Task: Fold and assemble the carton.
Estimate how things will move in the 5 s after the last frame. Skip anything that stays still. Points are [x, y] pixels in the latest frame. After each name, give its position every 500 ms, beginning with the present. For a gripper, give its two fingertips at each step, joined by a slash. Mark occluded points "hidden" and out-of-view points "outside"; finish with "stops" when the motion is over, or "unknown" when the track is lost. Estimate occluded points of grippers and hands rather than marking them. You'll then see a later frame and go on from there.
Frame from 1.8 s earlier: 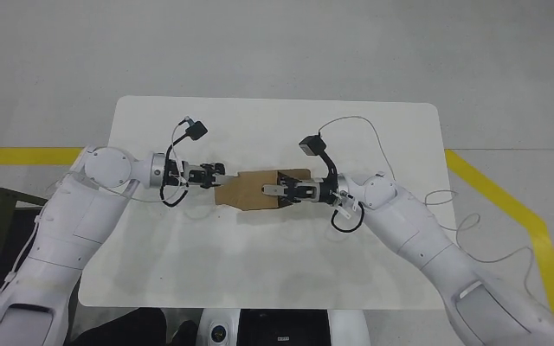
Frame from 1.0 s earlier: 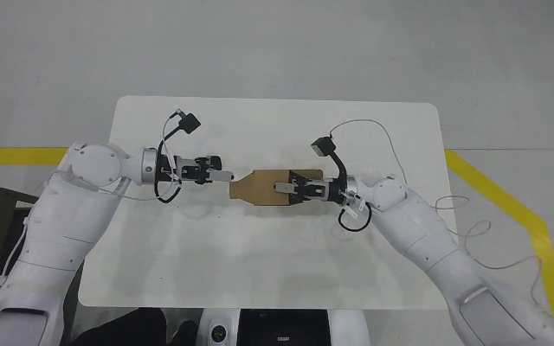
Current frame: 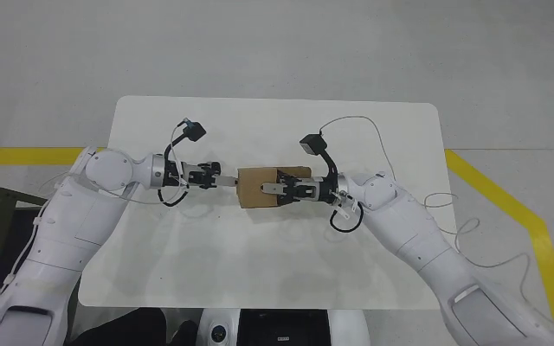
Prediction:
robot's left gripper: [220, 173]/[237, 183] [223, 175]/[238, 185] [226, 177]/[240, 185] [227, 179]/[239, 184] [230, 185]/[241, 186] [229, 182]/[240, 184] [215, 156]/[225, 169] [215, 156]/[225, 198] [231, 172]/[240, 223] [237, 174]/[244, 227] [237, 157]/[247, 208]
robot's right gripper: [260, 188]/[260, 188] [253, 187]/[253, 187] [253, 186]/[252, 186] [255, 183]/[255, 183] [256, 183]/[256, 183] [257, 185]/[257, 185] [261, 187]/[261, 187] [260, 184]/[261, 186] [266, 186]/[269, 190] [276, 184]/[281, 187] [284, 195]/[285, 195]

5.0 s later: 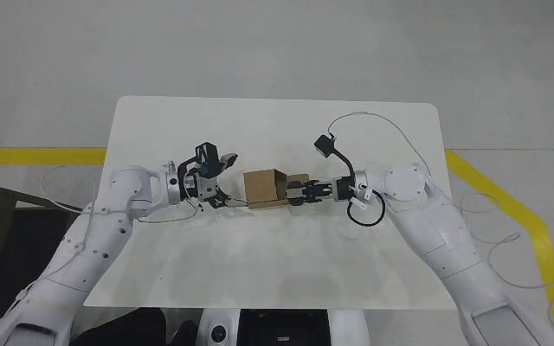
robot's left gripper: [237, 157]/[247, 208] [232, 155]/[243, 205] [238, 172]/[245, 223] [251, 167]/[258, 218] [257, 168]/[261, 219] stops
robot's right gripper: [284, 195]/[285, 195] [284, 195]/[284, 195] [291, 202]/[291, 202] [289, 201]/[289, 201] [277, 199]/[277, 199] [276, 196]/[276, 196] [288, 188]/[288, 188] [288, 182]/[288, 182] [281, 192]/[281, 192] [275, 198]/[275, 199] [270, 200]/[271, 201]

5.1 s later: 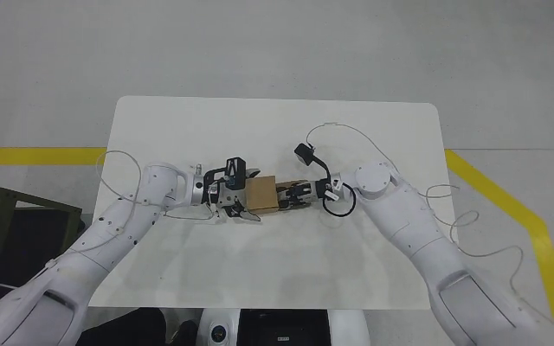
brown cardboard carton: [273, 195] [273, 194] [274, 193] [274, 195] [273, 197] [270, 199] [264, 200] stops
robot's left gripper: [259, 172]/[259, 223] [258, 173]/[258, 224] [257, 174]/[256, 225] [257, 175]/[256, 226] [259, 177]/[257, 229] [258, 177]/[256, 228] [258, 177]/[256, 228] [257, 178]/[255, 229] stops
robot's right gripper: [272, 199]/[272, 199] [285, 189]/[288, 191] [299, 183]/[307, 188] [302, 184]/[311, 188] [297, 189]/[307, 193] [288, 192]/[296, 196] [273, 197]/[280, 201] [273, 199]/[278, 203] [275, 197]/[282, 201] [274, 199]/[278, 201] [272, 198]/[277, 201]

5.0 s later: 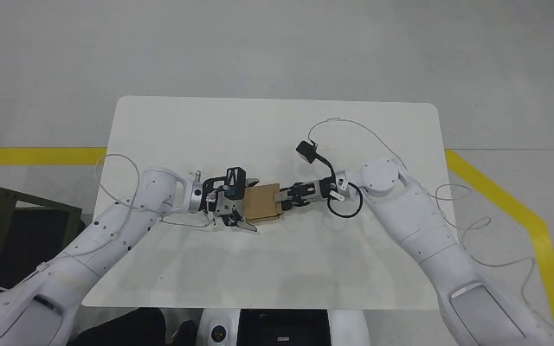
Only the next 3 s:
robot's left gripper: [258, 182]/[255, 233] [258, 183]/[255, 234] [259, 182]/[256, 234] [260, 181]/[257, 232] [245, 158]/[249, 211] [210, 128]/[226, 176] [175, 93]/[202, 138]
robot's right gripper: [272, 198]/[277, 201] [281, 195]/[285, 197] [277, 204]/[278, 204] [278, 201]/[279, 201] [288, 188]/[295, 189] [318, 173]/[332, 152] [343, 138]/[369, 112]

